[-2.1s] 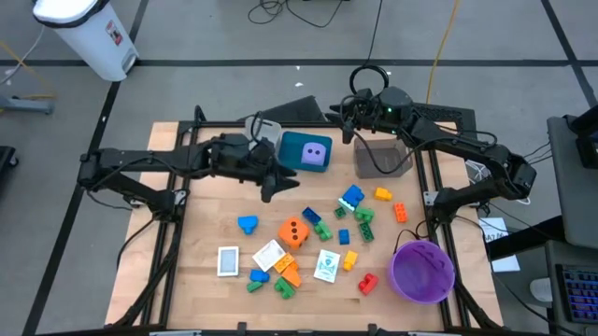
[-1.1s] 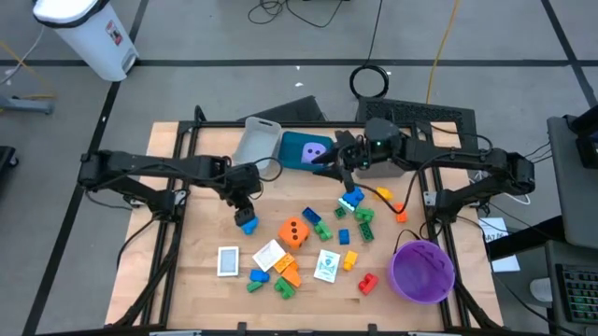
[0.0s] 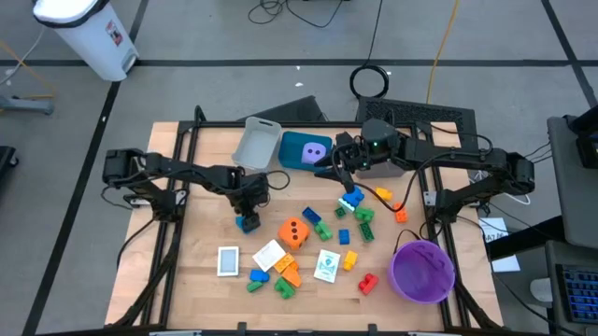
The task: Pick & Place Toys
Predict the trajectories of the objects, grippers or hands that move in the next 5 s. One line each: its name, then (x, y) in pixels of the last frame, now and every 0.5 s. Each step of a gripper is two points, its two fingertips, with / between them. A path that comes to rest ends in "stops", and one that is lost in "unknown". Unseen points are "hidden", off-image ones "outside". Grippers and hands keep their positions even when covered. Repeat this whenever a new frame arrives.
light blue toy block: (245, 223) (244, 223) (243, 223) (245, 222) (258, 195) (258, 153) (254, 138) (255, 140) stops
robot's left gripper: (253, 217)/(256, 227) (247, 220)/(250, 229) (248, 225)/(249, 229) (254, 227)/(254, 227) (273, 198)/(274, 198) (261, 131)/(261, 131) (262, 133)/(264, 134) (254, 129)/(256, 130) (241, 108)/(243, 107) (239, 94)/(240, 93) (253, 103)/(254, 103)
robot's right gripper: (314, 175)/(314, 166) (314, 175)/(314, 166) (314, 174)/(314, 166) (314, 174)/(314, 166) (314, 174)/(314, 166) (313, 168)/(314, 160) (313, 162)/(314, 153) stops

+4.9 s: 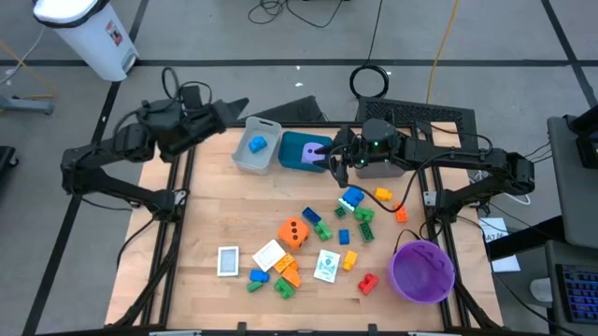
robot's left gripper: (249, 100)/(250, 100) (252, 110)/(254, 109) (257, 112)/(259, 111) (254, 110)/(256, 110) (255, 113)/(257, 113) (255, 121)/(256, 121) (259, 124)/(261, 124) (262, 132)/(265, 132) (289, 152)/(290, 154) (290, 173)/(291, 175) (287, 198)/(287, 200)
robot's right gripper: (313, 162)/(314, 153) (313, 162)/(314, 153) (313, 162)/(314, 153) (313, 162)/(314, 153) (313, 162)/(314, 153) (313, 162)/(314, 153) (313, 162)/(314, 153) (313, 162)/(314, 153) (313, 162)/(314, 153) (311, 159)/(312, 150) (309, 147)/(310, 141)

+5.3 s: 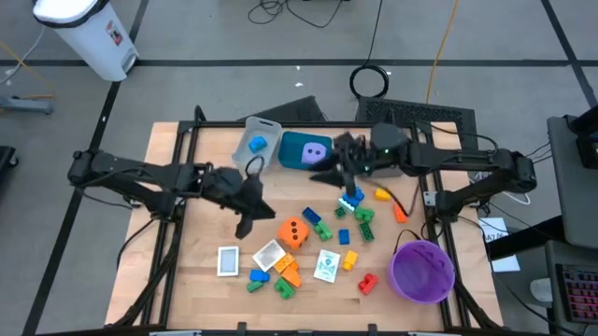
yellow toy block: (383, 194) (383, 194) (383, 194) (382, 194) (382, 194) hidden hidden hidden hidden (334, 175) (334, 185)
robot's left gripper: (274, 215)/(274, 217) (271, 215)/(271, 218) (273, 206)/(273, 209) (275, 199)/(275, 201) (275, 187)/(277, 196) (276, 184)/(278, 195) (276, 184)/(278, 195) (276, 184)/(278, 195) (276, 184)/(278, 195) (283, 180)/(283, 192) (299, 170)/(296, 187)
robot's right gripper: (310, 180)/(309, 171) (352, 190)/(351, 178) (378, 195)/(380, 182) (382, 202)/(386, 185) (379, 201)/(384, 186) (378, 200)/(383, 186) (378, 200)/(384, 187) (376, 198)/(379, 190) (366, 197)/(370, 192) (335, 176)/(337, 172) (332, 182)/(330, 179)

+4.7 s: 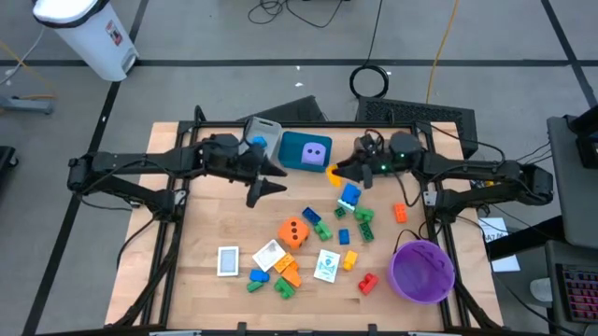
yellow toy block: (334, 175) (335, 189) (336, 191) (337, 192) (340, 195) (341, 192) (331, 184) (281, 146) (252, 138) (256, 139) (258, 136)
robot's left gripper: (288, 175)/(287, 188) (310, 172)/(306, 190) (328, 185)/(321, 201) (333, 190)/(325, 205) (335, 193)/(333, 198) (334, 196)/(334, 196) (323, 183)/(323, 184) (270, 140)/(270, 141) (252, 147)/(252, 147) (252, 126)/(252, 126) (256, 129)/(256, 129)
robot's right gripper: (332, 172)/(331, 168) (331, 185)/(328, 183) (336, 186)/(331, 183) (337, 187)/(332, 185) (338, 189)/(332, 187) (339, 187)/(332, 184) (351, 161)/(340, 159) (351, 133)/(342, 131) (335, 151)/(331, 150) (327, 162)/(326, 160) (327, 164)/(326, 161)

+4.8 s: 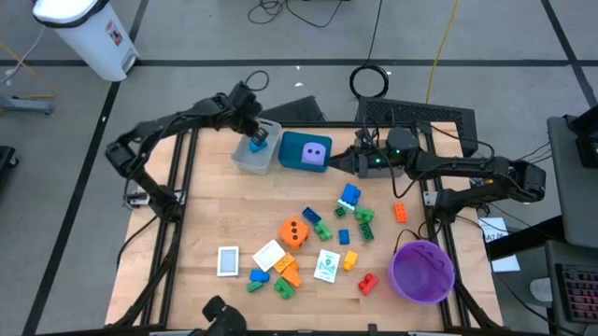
robot's left gripper: (257, 129)/(257, 129) (255, 127)/(257, 128) (257, 117)/(261, 120) (263, 123)/(265, 127) (273, 146)/(273, 150) (277, 156)/(278, 162) (278, 156)/(279, 162) stops
robot's right gripper: (327, 163)/(326, 160) (327, 165)/(326, 162) (327, 165)/(326, 162) (329, 178)/(327, 175) (328, 187)/(326, 180) (375, 191)/(385, 185) (400, 210)/(411, 204) (400, 214)/(410, 207) (401, 214)/(410, 208) (398, 215)/(407, 209) (389, 213)/(394, 209)

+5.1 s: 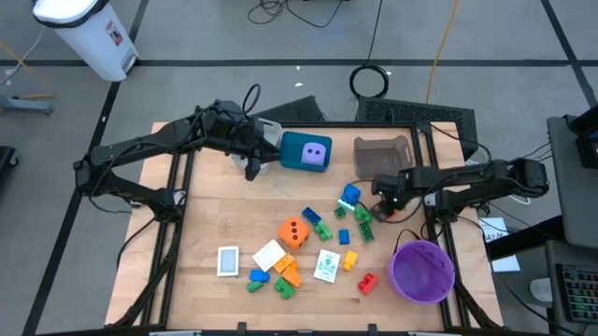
orange rectangular brick: (389, 212) (338, 171) (335, 157) (334, 156) (334, 155) (334, 155) (330, 150) (318, 135) (306, 120) (281, 120) (259, 122)
robot's left gripper: (280, 152)/(281, 157) (288, 152)/(289, 156) (324, 168)/(324, 172) (330, 166)/(330, 174) (332, 159)/(332, 167) (333, 157)/(333, 165) (333, 163)/(333, 167) (331, 160)/(330, 164) (308, 127)/(307, 131) (265, 124)/(269, 128) (253, 129)/(257, 133)
robot's right gripper: (382, 211)/(387, 208) (333, 165)/(335, 163) (332, 158)/(332, 155) (332, 157)/(332, 154) (332, 157)/(332, 153) (332, 156)/(332, 153) (329, 159)/(329, 156) (334, 151)/(332, 147) (342, 141)/(340, 136) stops

